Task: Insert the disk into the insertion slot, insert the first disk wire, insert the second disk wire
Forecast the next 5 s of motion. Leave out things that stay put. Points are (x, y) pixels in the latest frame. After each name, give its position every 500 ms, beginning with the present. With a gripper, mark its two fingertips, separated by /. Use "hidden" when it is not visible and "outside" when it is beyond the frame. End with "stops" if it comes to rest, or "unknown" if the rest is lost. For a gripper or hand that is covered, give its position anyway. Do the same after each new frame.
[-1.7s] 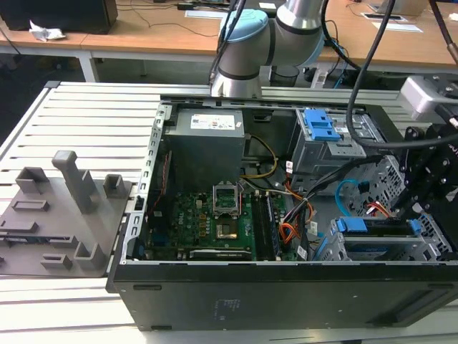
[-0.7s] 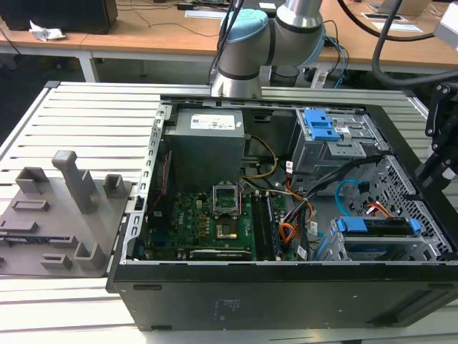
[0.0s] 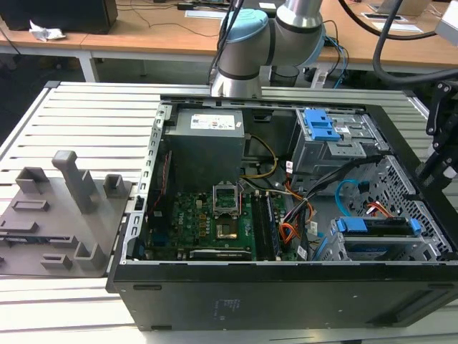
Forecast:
gripper: (428, 175)/(434, 184) (431, 179)/(431, 179) (431, 179)/(431, 179) (423, 185)/(424, 186) (414, 188)/(414, 189) (402, 193)/(402, 193) (392, 199)/(392, 199) (391, 199)/(392, 199) (391, 199)/(391, 199) (390, 197)/(392, 201) (388, 195)/(393, 203)

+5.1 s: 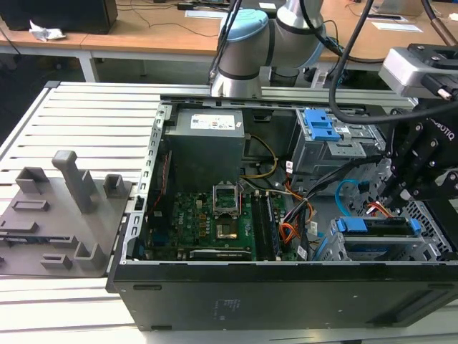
blue SATA data cable: (348, 191) (348, 191) (348, 191) (348, 191) (348, 191) (348, 191) (348, 191) (348, 192) (348, 192) (351, 197) (354, 201)
gripper: (388, 195)/(394, 204) (386, 195)/(392, 204) (366, 196)/(372, 205) (362, 190)/(367, 199) (357, 176)/(362, 183) (360, 181)/(365, 188) (358, 186)/(364, 193) (360, 188)/(362, 191) (360, 188)/(362, 191) (364, 196)/(367, 199) (370, 207)/(372, 211)

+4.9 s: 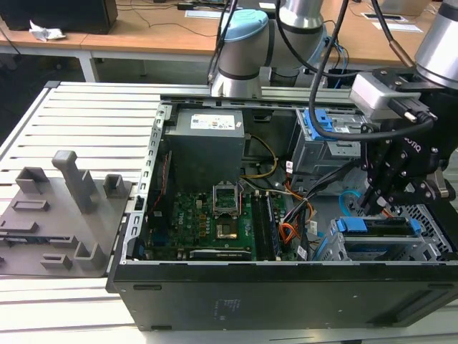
gripper: (369, 205)/(371, 209) (370, 208)/(373, 212) (369, 208)/(372, 212) (370, 209)/(372, 213) (372, 214)/(374, 218) (376, 215)/(378, 219) (377, 213)/(379, 216) (379, 214)/(381, 217) stops

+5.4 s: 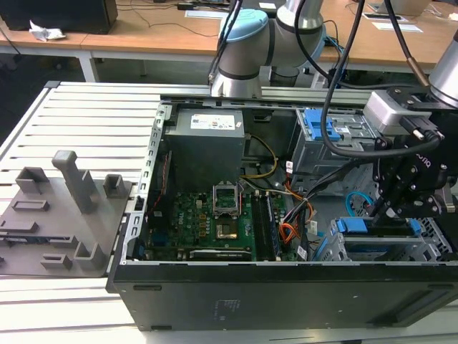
gripper: (378, 217)/(381, 221) (378, 214)/(382, 222) (383, 207)/(388, 215) (387, 201)/(393, 209) (391, 196)/(397, 204) (392, 196)/(397, 203) (394, 199)/(394, 200) (393, 197)/(396, 202) (390, 197)/(397, 206) (386, 204)/(393, 212) (381, 211)/(388, 219)

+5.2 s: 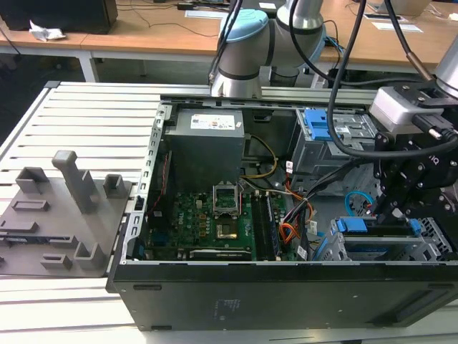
gripper: (381, 212)/(387, 220) (379, 214)/(385, 222) (378, 215)/(384, 224) (378, 216)/(383, 223) (379, 218)/(382, 222) (379, 218)/(382, 222) (378, 216)/(383, 224) (382, 210)/(388, 218) (387, 211)/(387, 211) (389, 205)/(389, 206) (381, 205)/(381, 206)

